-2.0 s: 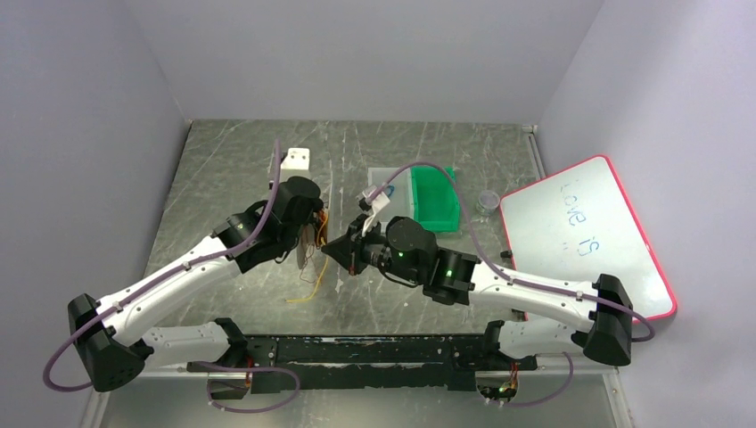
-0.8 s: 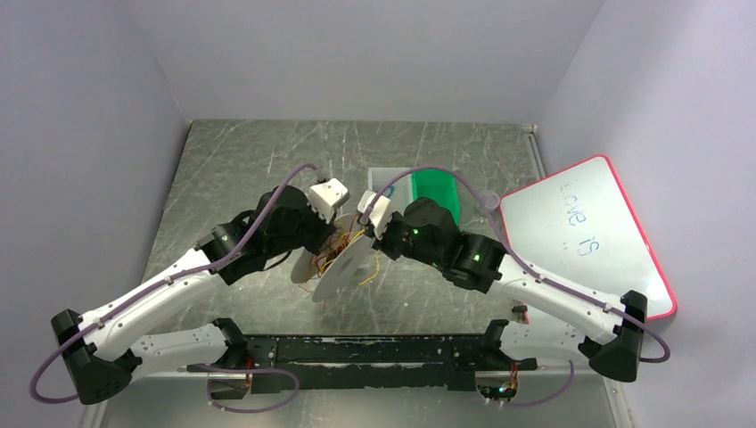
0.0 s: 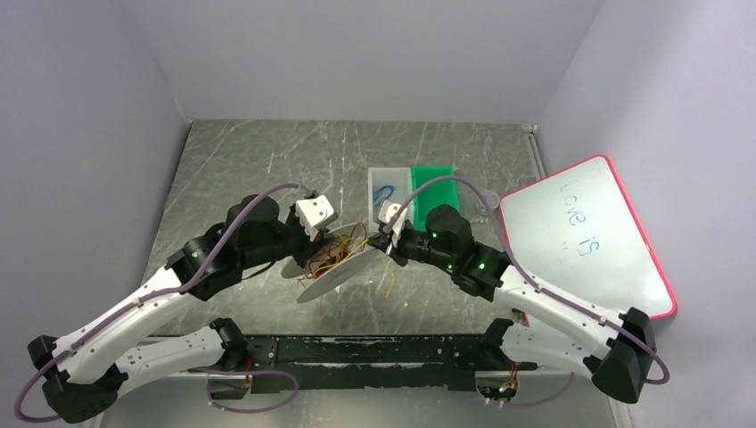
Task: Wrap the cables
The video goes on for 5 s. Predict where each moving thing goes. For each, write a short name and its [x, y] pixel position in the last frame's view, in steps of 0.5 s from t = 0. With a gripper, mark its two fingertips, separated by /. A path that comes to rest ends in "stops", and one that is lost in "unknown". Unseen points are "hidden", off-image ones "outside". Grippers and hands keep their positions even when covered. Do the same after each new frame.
white cable spool: [332, 260] [328, 265] [323, 265] [318, 262] [317, 261] [318, 258] [321, 243] [320, 235] [320, 233] [321, 231] [325, 221]
thin yellow cable: [345, 254] [335, 257] [333, 257] [334, 256] [338, 268] [344, 281] [339, 264] [336, 256] [333, 249] [332, 243] [331, 237]
robot's left gripper: [333, 236]/[334, 237] [331, 242]/[332, 243] [321, 239]/[322, 240] [317, 236]/[318, 237] [314, 233]/[315, 234] [316, 230]/[317, 232] [316, 213]/[317, 214] [315, 204]/[316, 205] [315, 202]/[316, 203] [314, 201]/[315, 202] [316, 192]/[318, 193]
robot's right gripper: [370, 239]/[370, 239] [369, 251]/[370, 250] [388, 249]/[391, 245] [399, 249]/[404, 243] [393, 260]/[397, 251] [389, 257]/[393, 248] [389, 274]/[396, 268] [384, 312]/[392, 307] [363, 329]/[372, 322] [354, 334]/[361, 328] [359, 329]/[359, 329]

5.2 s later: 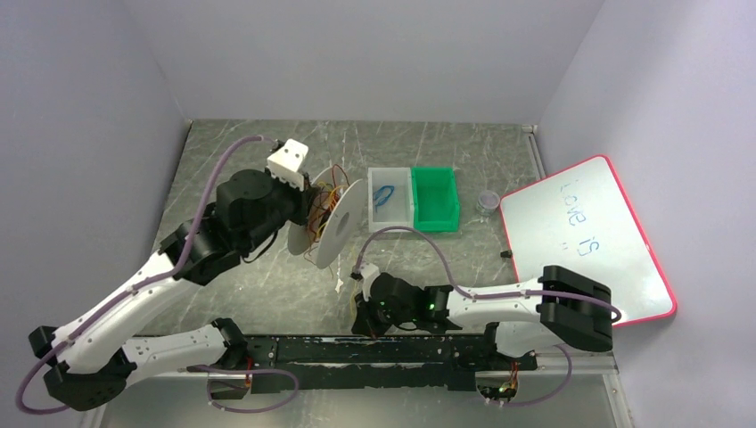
white cable spool: [327, 216] [327, 211] [325, 220] [330, 240] [334, 249] [337, 259] [341, 261] [347, 263] [347, 258] [343, 244] [345, 231]
thin yellow cable: [331, 234] [333, 240] [331, 237] [333, 238] [339, 240] [341, 246] [340, 247] [343, 245] [345, 249] [346, 249] [351, 245]
robot's left gripper: [318, 187]/[319, 188] [316, 175]/[318, 175] [318, 188]/[319, 188] [319, 206]/[321, 206] [330, 220]/[331, 221] [334, 234]/[335, 235] [333, 233]/[334, 234] [336, 230]/[337, 230] [330, 218]/[331, 218] [319, 209]/[320, 209] [317, 200]/[317, 200]
robot's right gripper: [354, 330]/[354, 330] [341, 332]/[341, 332] [330, 302]/[330, 302] [350, 249]/[350, 249] [376, 205]/[376, 205] [390, 217]/[390, 217] [389, 239]/[389, 239] [380, 255]/[380, 255] [378, 263]/[378, 263] [376, 260]/[376, 260] [364, 252]/[364, 252]

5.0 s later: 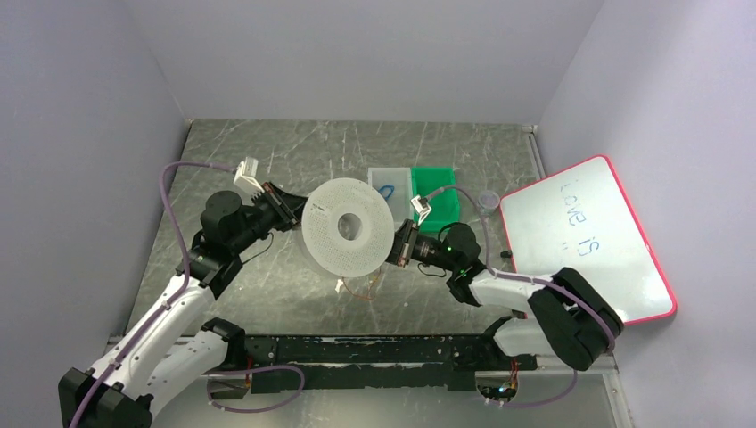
white cable spool: [345, 229] [335, 219] [324, 223] [323, 236] [322, 240] [320, 240] [317, 240] [316, 237] [319, 221] [324, 209] [324, 209]
thin yellow cable: [352, 245] [345, 239] [336, 246] [335, 254] [335, 257] [334, 258] [331, 256] [328, 251] [322, 236] [309, 224] [308, 231]
robot's left gripper: [316, 200]/[317, 200] [304, 196]/[304, 196] [294, 214]/[294, 214] [296, 232]/[296, 231] [297, 238]/[299, 236] [295, 248]/[301, 240] [288, 253]/[298, 241] [281, 258]/[294, 244] [281, 258]/[294, 244] [281, 257]/[294, 243] [274, 250]/[291, 234]
robot's right gripper: [362, 251]/[362, 251] [351, 235]/[351, 235] [344, 236]/[344, 236] [345, 247]/[345, 247] [346, 248]/[346, 248] [341, 247]/[341, 247] [340, 244]/[340, 244] [340, 244]/[341, 245] [343, 243]/[346, 245] [349, 245]/[352, 247] [356, 242]/[360, 243]

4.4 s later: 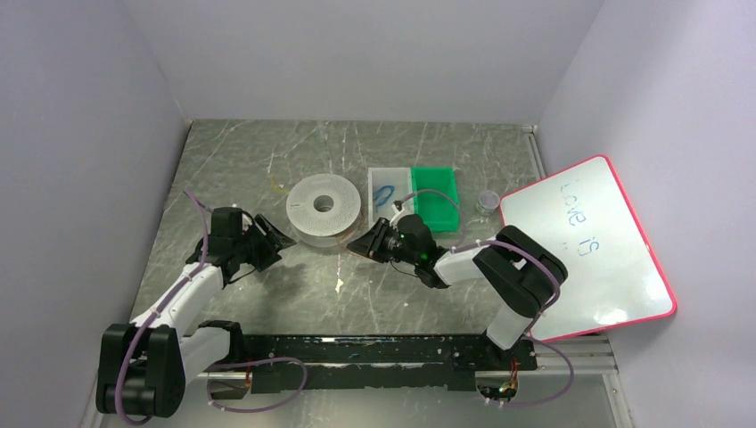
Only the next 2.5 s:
thin yellow cable: [310, 222] [308, 230] [304, 235] [298, 235] stops
robot's left gripper: [281, 257]/[294, 243] [276, 252]/[292, 236] [261, 232]/[287, 215] [246, 202]/[276, 190] [247, 184]/[280, 181] [254, 192]/[285, 199]
robot's right gripper: [348, 246]/[351, 248] [354, 244]/[358, 245] [380, 209]/[401, 214] [414, 189]/[446, 195] [429, 185]/[464, 192] [450, 200]/[485, 208]

